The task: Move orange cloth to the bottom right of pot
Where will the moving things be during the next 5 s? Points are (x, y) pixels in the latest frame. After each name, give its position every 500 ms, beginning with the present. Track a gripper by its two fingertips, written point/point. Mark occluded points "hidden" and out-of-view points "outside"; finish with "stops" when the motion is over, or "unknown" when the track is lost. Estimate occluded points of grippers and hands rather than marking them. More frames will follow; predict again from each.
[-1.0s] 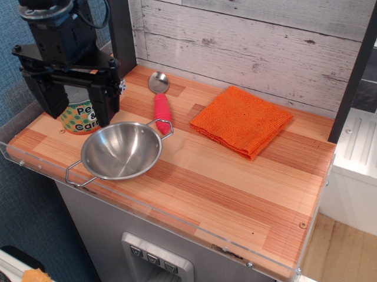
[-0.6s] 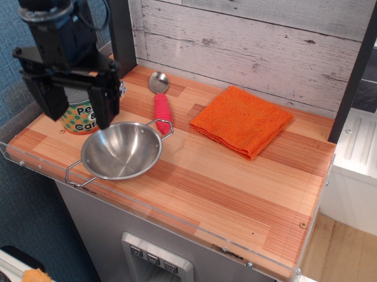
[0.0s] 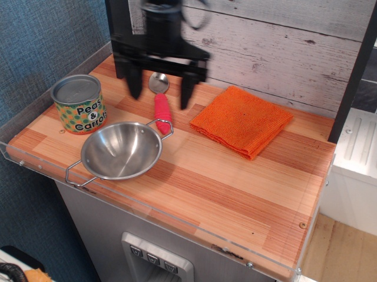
orange cloth: (242, 122) (242, 122) (242, 122) (244, 126) (247, 143) (248, 166) (249, 187) (244, 200) (235, 210) (228, 204) (226, 202)
black robot gripper: (135, 99)/(183, 109) (194, 104)/(212, 109) (221, 116)/(227, 117) (231, 129)/(238, 130) (236, 149)/(243, 150) (236, 173)/(243, 174) (236, 194)/(243, 196) (230, 208)/(237, 210) (220, 219)/(228, 220) (208, 197)/(238, 199) (208, 169)/(249, 171)

